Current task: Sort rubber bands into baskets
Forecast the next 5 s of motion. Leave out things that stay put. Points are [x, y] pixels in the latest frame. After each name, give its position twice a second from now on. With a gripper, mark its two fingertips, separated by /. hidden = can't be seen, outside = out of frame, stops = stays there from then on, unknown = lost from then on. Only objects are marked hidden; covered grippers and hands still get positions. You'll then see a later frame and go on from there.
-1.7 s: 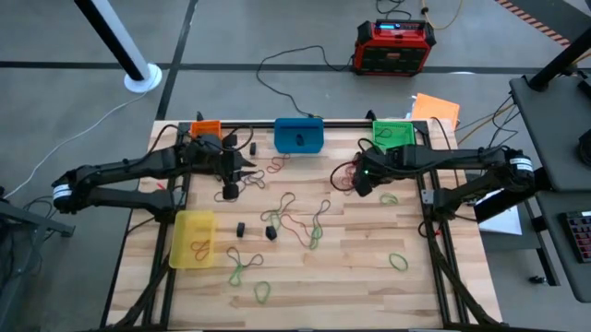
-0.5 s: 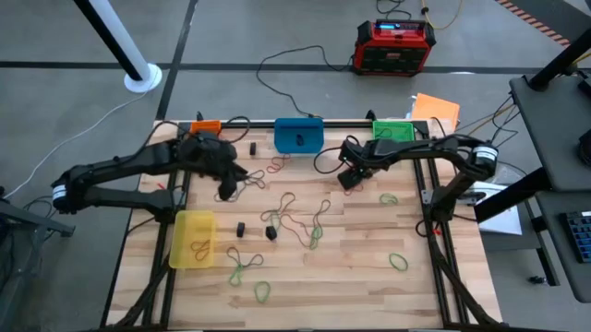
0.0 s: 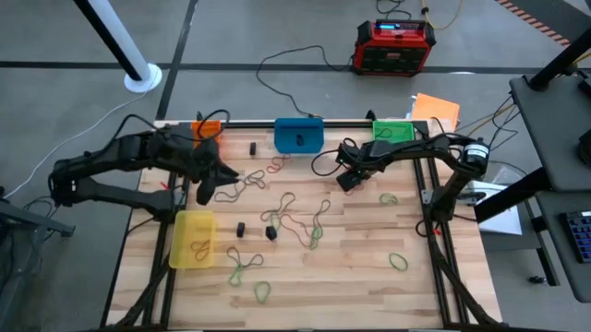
red rubber band: [350, 176] [354, 175] [353, 178] [333, 188] [334, 206] [333, 211] stops
robot's right gripper: [353, 177]/[359, 173] [362, 176]/[362, 176] [366, 181]/[366, 181] [331, 179]/[331, 179] [349, 204]/[349, 203] [330, 197]/[330, 197] [340, 212]/[341, 209] [338, 214]/[342, 205] [338, 210]/[342, 205] [337, 201]/[337, 201] [307, 125]/[307, 125]

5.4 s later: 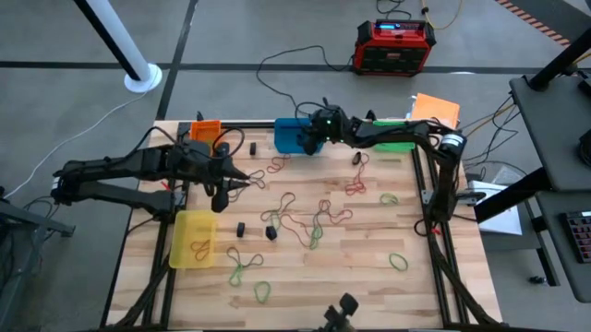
robot's left gripper: [249, 179]/[250, 184] [255, 186]/[256, 190] [274, 174]/[275, 179] [276, 165]/[278, 173] [273, 166]/[275, 174] [274, 171]/[274, 171] [272, 168]/[272, 168] [271, 168]/[272, 171] [271, 160]/[274, 169] [272, 165]/[272, 166] [269, 168]/[269, 168]
robot's right gripper: [304, 130]/[305, 129] [307, 135]/[312, 127] [326, 144]/[330, 135] [328, 144]/[332, 135] [327, 145]/[332, 136] [327, 145]/[332, 136] [327, 144]/[332, 136] [327, 148]/[332, 139] [327, 147]/[332, 139] [327, 148]/[332, 139] [329, 154]/[334, 145]

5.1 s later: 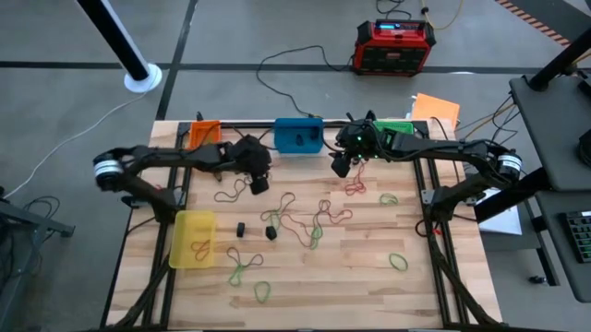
red rubber band: [272, 169] hidden hidden [197, 232] stops
robot's left gripper: [270, 169]/[270, 169] [243, 190]/[243, 190] [202, 214]/[202, 214] [188, 222]/[188, 222] [192, 214]/[195, 220] [247, 189]/[247, 198] [273, 187]/[272, 194] [267, 187]/[266, 194] [255, 174]/[255, 182] stops
robot's right gripper: [329, 153]/[334, 145] [328, 152]/[333, 144] [327, 153]/[332, 145] [326, 158]/[330, 149] [325, 158]/[330, 149] [327, 182]/[329, 172] [354, 197]/[359, 189] [362, 197]/[370, 190] [359, 188]/[367, 182] [384, 203]/[392, 196] [389, 211]/[395, 203]

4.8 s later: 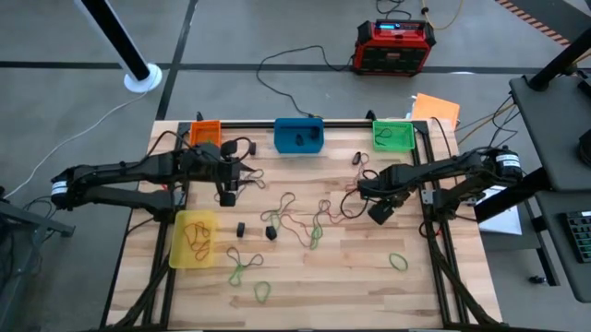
robot's left gripper: [255, 172]/[255, 180] [256, 169]/[256, 177] [256, 170]/[256, 177] [256, 171]/[256, 179] [269, 178]/[268, 186] [290, 182]/[288, 191] [296, 173]/[295, 190] [295, 177]/[295, 185] [293, 176]/[293, 176] [251, 146]/[251, 146] [208, 132]/[208, 132]
robot's right gripper: [388, 210]/[395, 203] [386, 205]/[392, 197] [382, 206]/[385, 202] [377, 199]/[377, 199] [329, 191]/[329, 190] [310, 185]/[310, 185] [298, 179]/[298, 179] [289, 175]/[290, 175] [290, 174]/[290, 170] [292, 168]/[296, 159] [295, 173]/[298, 164]

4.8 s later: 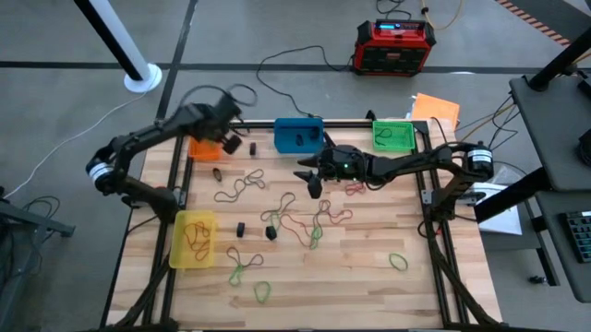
robot's left gripper: [218, 132]/[218, 132] [206, 131]/[206, 131] [202, 133]/[202, 133] [198, 133]/[204, 137] [227, 127]/[234, 134] [261, 159]/[262, 169] [257, 166]/[257, 176] [258, 168]/[258, 178] [260, 166]/[260, 176] [264, 165]/[264, 175] [284, 178]/[282, 188]
robot's right gripper: [294, 172]/[297, 164] [295, 173]/[298, 165] [295, 174]/[299, 166] [296, 175]/[300, 166] [311, 183]/[315, 175] [350, 183]/[357, 177] [355, 179]/[361, 175] [355, 181]/[362, 177] [356, 181]/[358, 180] [349, 178]/[349, 178] [314, 191]/[314, 191]

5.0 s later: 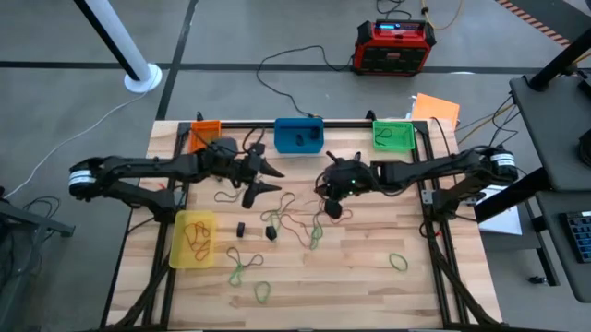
red rubber band: [315, 197] [292, 198] [293, 194] [288, 202] [261, 215] [222, 228] [197, 237] stops
robot's left gripper: [284, 178]/[282, 188] [299, 185]/[297, 195] [300, 192]/[299, 194] [296, 194]/[296, 194] [256, 208]/[256, 208] [201, 219]/[201, 219] [185, 226]/[185, 226] [186, 224]/[188, 225] [220, 217]/[224, 223] [250, 206]/[249, 214] [255, 207]/[253, 215]
robot's right gripper: [314, 191]/[314, 191] [297, 190]/[297, 190] [296, 179]/[296, 179] [296, 181]/[297, 175] [299, 176]/[302, 165] [300, 177]/[302, 165] [304, 181]/[307, 170] [304, 182]/[307, 171] [307, 183]/[310, 173] [339, 197]/[343, 189] [365, 225]/[371, 219]

